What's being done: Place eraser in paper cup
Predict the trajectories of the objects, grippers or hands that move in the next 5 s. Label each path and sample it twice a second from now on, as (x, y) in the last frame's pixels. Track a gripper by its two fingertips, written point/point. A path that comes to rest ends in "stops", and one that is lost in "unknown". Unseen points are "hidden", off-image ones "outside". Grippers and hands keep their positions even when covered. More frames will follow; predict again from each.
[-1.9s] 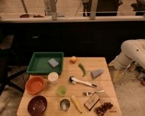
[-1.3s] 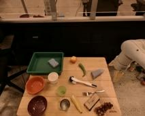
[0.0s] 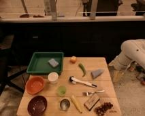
robot's right gripper: (114, 81)/(108, 66) (114, 81)/(108, 66) (109, 88)/(99, 73) (106, 93)/(93, 80) (106, 93)/(92, 80) (104, 98)/(91, 85) (101, 100)/(89, 87) (98, 101)/(87, 87) (97, 102)/(86, 88) (96, 103)/(85, 89) (95, 103)/(85, 90)

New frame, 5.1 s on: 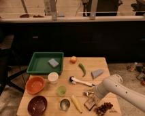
whiteboard eraser: (92, 102) (89, 100) (91, 100) (93, 97) (92, 93) (90, 90) (86, 88) (82, 86) (82, 86) (79, 84) (75, 80)
robot's right gripper: (94, 102)/(86, 91) (92, 98)/(89, 95) (92, 97)/(91, 96) (93, 94)/(92, 93) (92, 91)/(91, 90) (91, 87)/(90, 87) (88, 85)/(87, 84) (82, 83)/(81, 83) (82, 83)/(81, 83) (80, 80)/(79, 80) (77, 77)/(76, 76)

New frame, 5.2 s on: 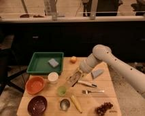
whiteboard eraser: (74, 79) (71, 77) (68, 76) (68, 75) (65, 73) (60, 73) (57, 73) (53, 74) (52, 76) (53, 76) (54, 76)
robot's right gripper: (75, 76)/(75, 75) (71, 73)/(70, 72) (70, 73)/(70, 72) (70, 72)/(69, 72) (68, 70)/(67, 69) (62, 69)/(61, 68) (59, 68)/(58, 68) (55, 70)/(54, 69) (52, 72)/(52, 71) (54, 71)/(53, 71) (55, 71)/(54, 70)

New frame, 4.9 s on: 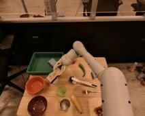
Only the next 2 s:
robot's right gripper: (55, 71)/(54, 70) (56, 74)/(52, 69) (60, 76)/(50, 65) stops

